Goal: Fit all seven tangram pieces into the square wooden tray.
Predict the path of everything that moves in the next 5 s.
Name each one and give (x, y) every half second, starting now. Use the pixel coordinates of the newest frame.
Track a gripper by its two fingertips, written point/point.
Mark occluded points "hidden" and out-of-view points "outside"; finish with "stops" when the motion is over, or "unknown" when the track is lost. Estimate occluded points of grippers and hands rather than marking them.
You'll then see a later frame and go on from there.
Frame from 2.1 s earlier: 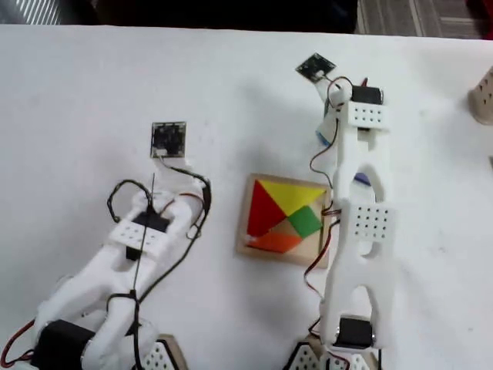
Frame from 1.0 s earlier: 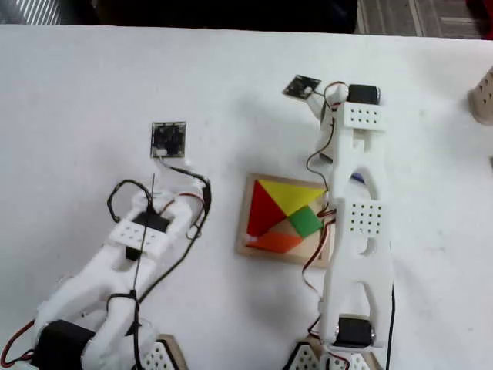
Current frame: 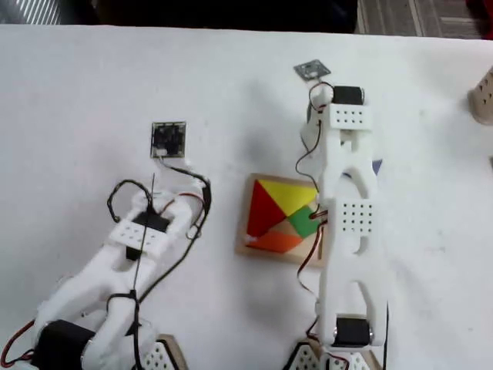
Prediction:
blue triangle piece: hidden hidden hidden hidden (327, 163) (334, 174) (340, 188) (342, 197) (342, 198) (343, 200) (354, 199)
right gripper: (327, 160)/(351, 146) (325, 159)/(349, 146) (322, 157)/(347, 146) (328, 157)/(352, 146) (322, 156)/(352, 146) (328, 166)/(360, 158) (339, 182)/(371, 178) (347, 196)/(379, 196) (344, 197)/(378, 200) (337, 197)/(371, 204) (341, 197)/(376, 204)

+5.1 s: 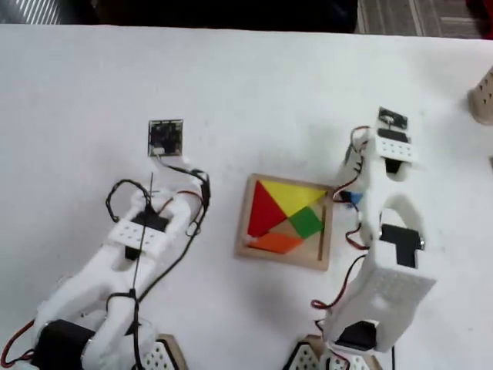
blue triangle piece: (357, 198) (372, 200) (372, 195) (373, 193) (373, 197) (371, 205) (373, 225) (373, 231) (369, 227) stops
left gripper: (198, 170)/(186, 167) (198, 170)/(186, 167) (198, 170)/(186, 167) (198, 170)/(186, 167) (198, 170)/(186, 167) (198, 170)/(186, 167) (200, 170)/(188, 167) (210, 178)/(194, 171) (236, 187)/(196, 173) (237, 186)/(201, 169) (238, 185)/(202, 167)
right gripper: (342, 197)/(377, 204) (356, 199)/(390, 210) (355, 191)/(388, 205) (355, 186)/(389, 203) (363, 184)/(395, 202) (366, 194)/(398, 203) (365, 219)/(398, 227) (365, 228)/(398, 234) (370, 218)/(398, 218) (367, 220)/(395, 217) (362, 225)/(394, 220)

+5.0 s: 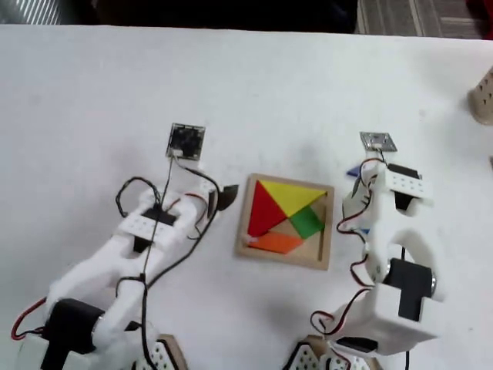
blue triangle piece: (369, 227) (369, 227) (370, 226) (372, 226) (371, 223) (370, 218) (367, 214) (367, 214) (367, 219) stops
right gripper: (362, 225)/(394, 220) (354, 227)/(392, 222) (357, 227)/(394, 225) (361, 227)/(395, 227) (363, 220)/(395, 228) (365, 208)/(394, 227) (353, 204)/(386, 222) (352, 201)/(385, 220) (359, 209)/(391, 227) (350, 218)/(386, 225) (356, 220)/(383, 226)

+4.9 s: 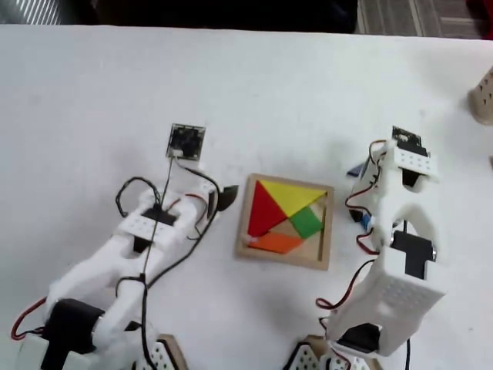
right gripper: (356, 220)/(384, 226) (356, 220)/(378, 224) (360, 220)/(379, 223) (365, 219)/(380, 223) (368, 220)/(381, 220) (370, 223)/(381, 216) (372, 225)/(382, 215) (375, 228)/(385, 220) (388, 231)/(393, 218) (417, 243)/(422, 231) (435, 263)/(446, 255)

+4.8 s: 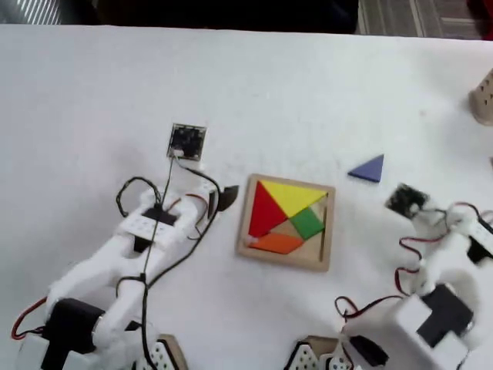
right gripper: (435, 254)/(445, 244) (435, 275)/(447, 272) (439, 284)/(452, 285) (438, 296)/(451, 299) (438, 298)/(451, 302) (441, 289)/(454, 294) (450, 292)/(462, 295) (455, 298)/(467, 300) (454, 304)/(467, 307) (457, 300)/(469, 302) (457, 294)/(469, 297)

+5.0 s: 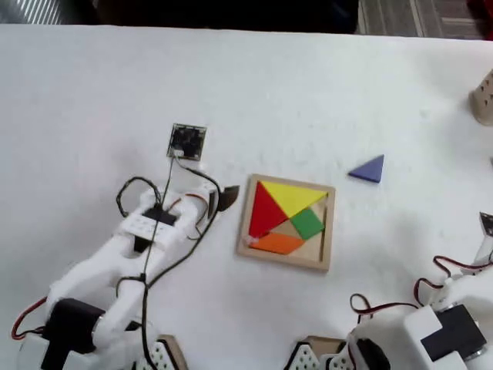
blue triangle piece: hidden hidden hidden hidden (398, 248) (360, 223) (323, 221) (311, 228) (305, 227) stops
right gripper: (457, 294)/(469, 297) (454, 293)/(466, 295) (452, 292)/(465, 294) (450, 287)/(463, 288) (413, 261)/(427, 262) (353, 224)/(367, 218) (316, 223)/(329, 214) (300, 223)/(326, 216) (318, 219)/(346, 205) (350, 240)/(379, 226) (336, 248)/(365, 233)

